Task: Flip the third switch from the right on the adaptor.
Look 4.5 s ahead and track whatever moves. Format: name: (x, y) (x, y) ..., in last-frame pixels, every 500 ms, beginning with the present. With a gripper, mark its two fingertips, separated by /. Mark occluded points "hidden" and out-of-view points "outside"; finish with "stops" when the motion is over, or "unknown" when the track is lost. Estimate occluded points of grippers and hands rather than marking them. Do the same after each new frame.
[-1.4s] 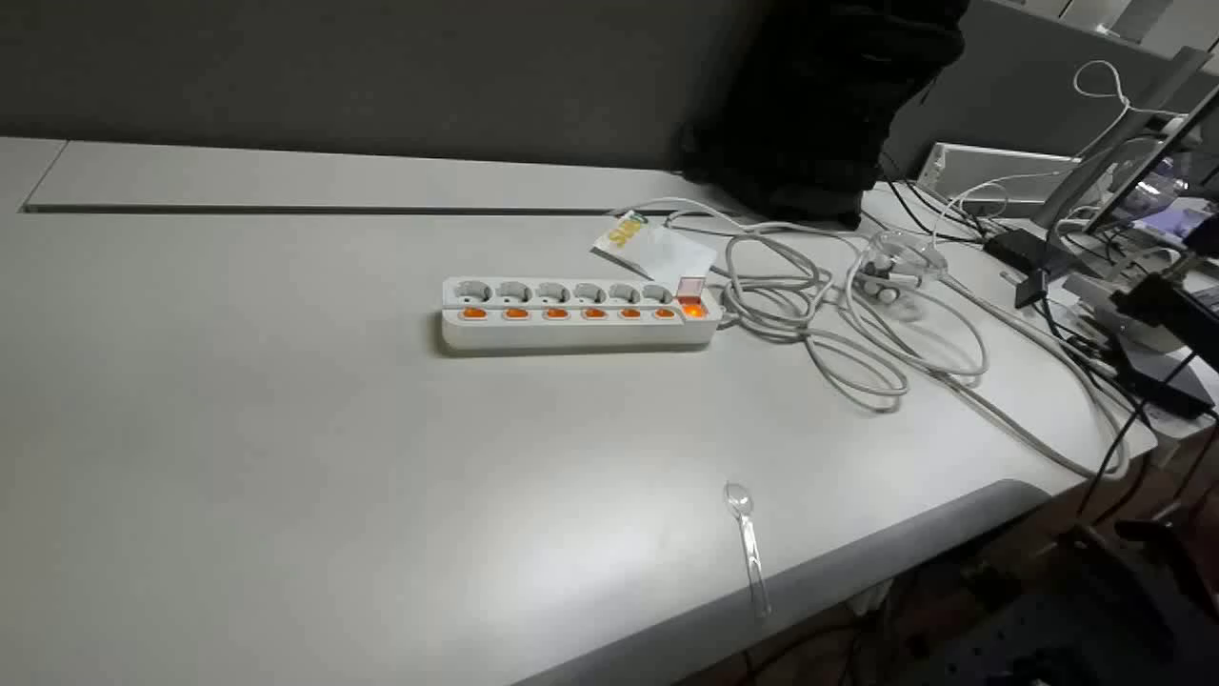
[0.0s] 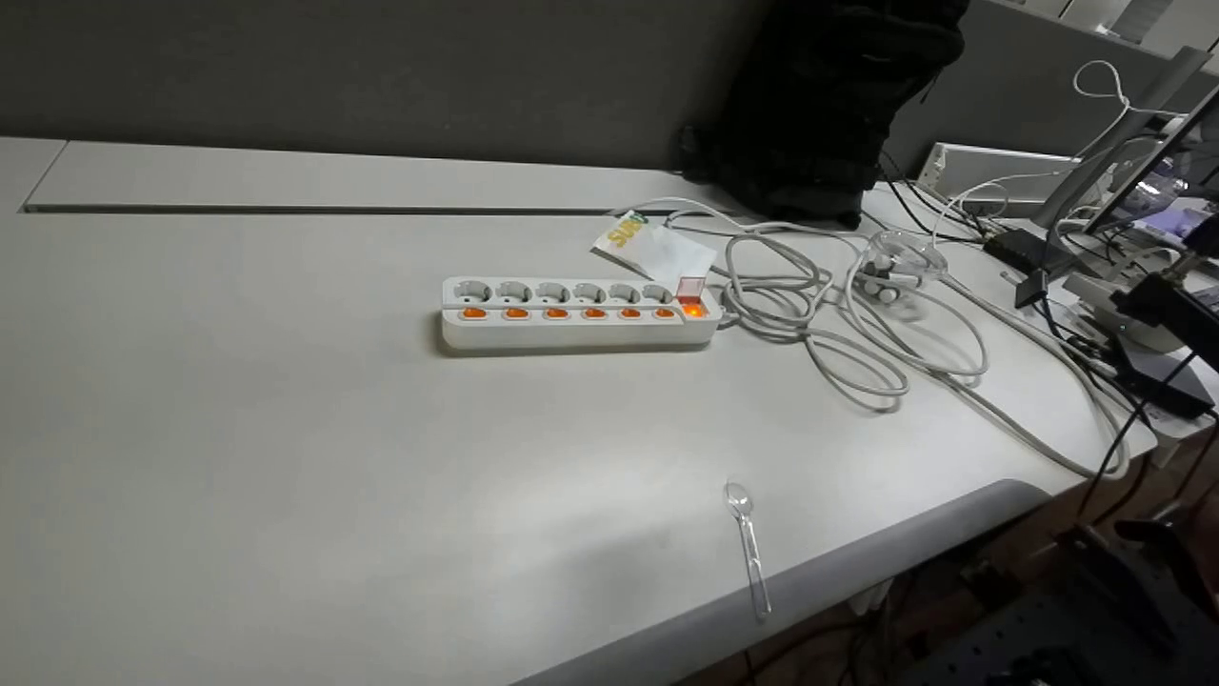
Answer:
black robot gripper: outside outside (668, 206)/(678, 210) (668, 239)/(676, 247) (662, 252)/(669, 258) (651, 276)/(659, 282) (640, 301)/(648, 309) (636, 306)/(643, 313) (632, 311)/(638, 318) (629, 316)/(634, 322)

